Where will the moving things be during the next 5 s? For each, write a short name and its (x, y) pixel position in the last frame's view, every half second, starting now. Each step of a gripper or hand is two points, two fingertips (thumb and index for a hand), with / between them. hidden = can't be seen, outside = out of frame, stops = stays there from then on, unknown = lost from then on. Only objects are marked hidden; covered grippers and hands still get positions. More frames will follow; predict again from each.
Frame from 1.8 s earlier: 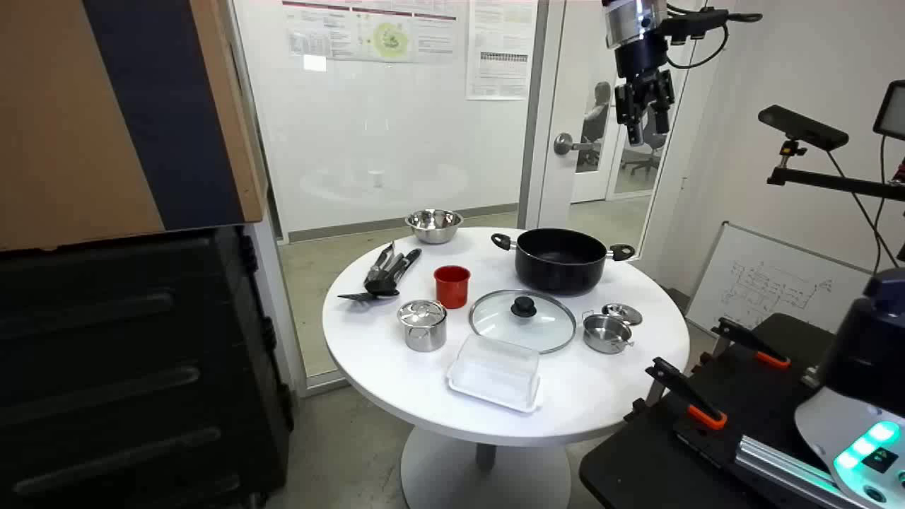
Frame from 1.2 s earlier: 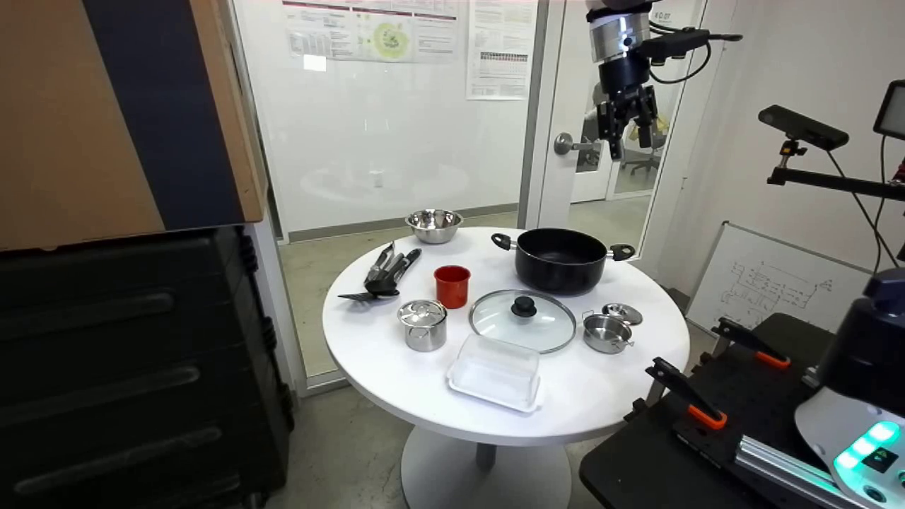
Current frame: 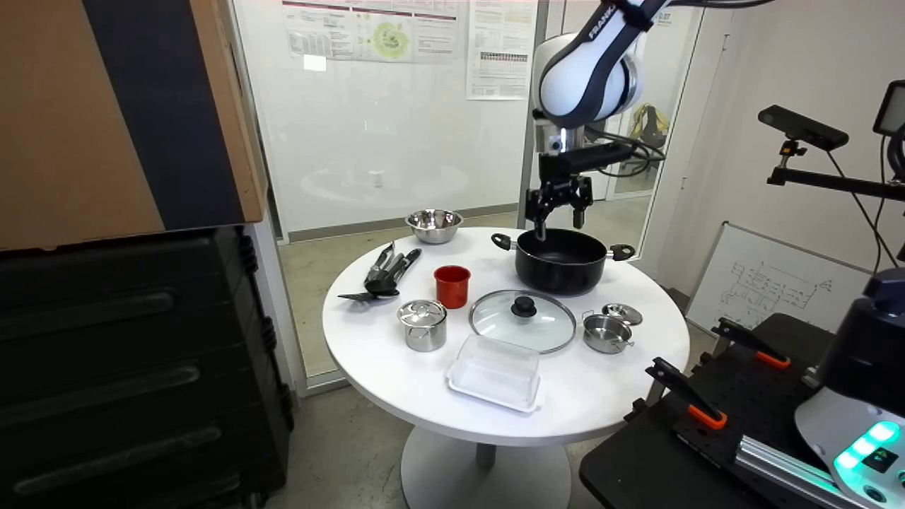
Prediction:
passerby's hand: outside outside outside outside outside outside outside outside (471, 174)/(465, 180) (530, 170)/(524, 175) (627, 163)/(623, 169)
gripper: (575, 228)/(542, 239) (559, 253)/(526, 265) (552, 255)/(519, 264) (552, 275)/(520, 285) (542, 282)/(511, 293) (540, 290)/(510, 302) (539, 294)/(508, 307) (537, 298)/(513, 308) (533, 301)/(517, 308) (528, 299)/(512, 305) (525, 285)/(509, 291)

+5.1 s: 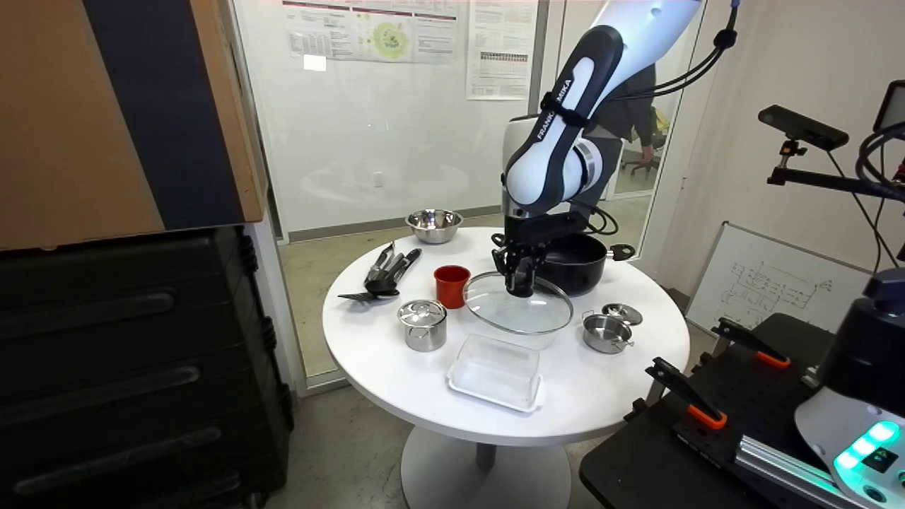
glass lid with black knob: (518, 301) (519, 274) (533, 245) (565, 234) (561, 238) (549, 240) (548, 239) (554, 238) (562, 241) stops
gripper: (528, 282)/(511, 288) (530, 265)/(513, 270) (544, 225)/(526, 228) (580, 215)/(562, 216) (575, 224)/(558, 224) (559, 229)/(542, 228) (560, 228)/(543, 227) (565, 227)/(548, 226) (575, 228)/(558, 227) stops

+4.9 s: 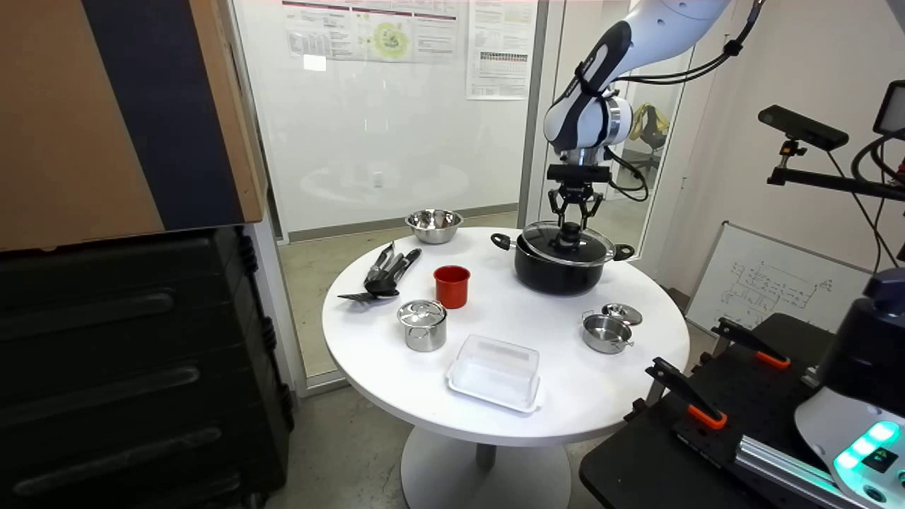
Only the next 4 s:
gripper: (581, 230)/(564, 228) (578, 223)/(561, 221) (574, 224)/(557, 223) (570, 230)/(554, 229) (570, 230)/(554, 229) (572, 230)/(555, 229) (574, 232)/(557, 230) (583, 230)/(554, 228) (573, 217)/(540, 214)

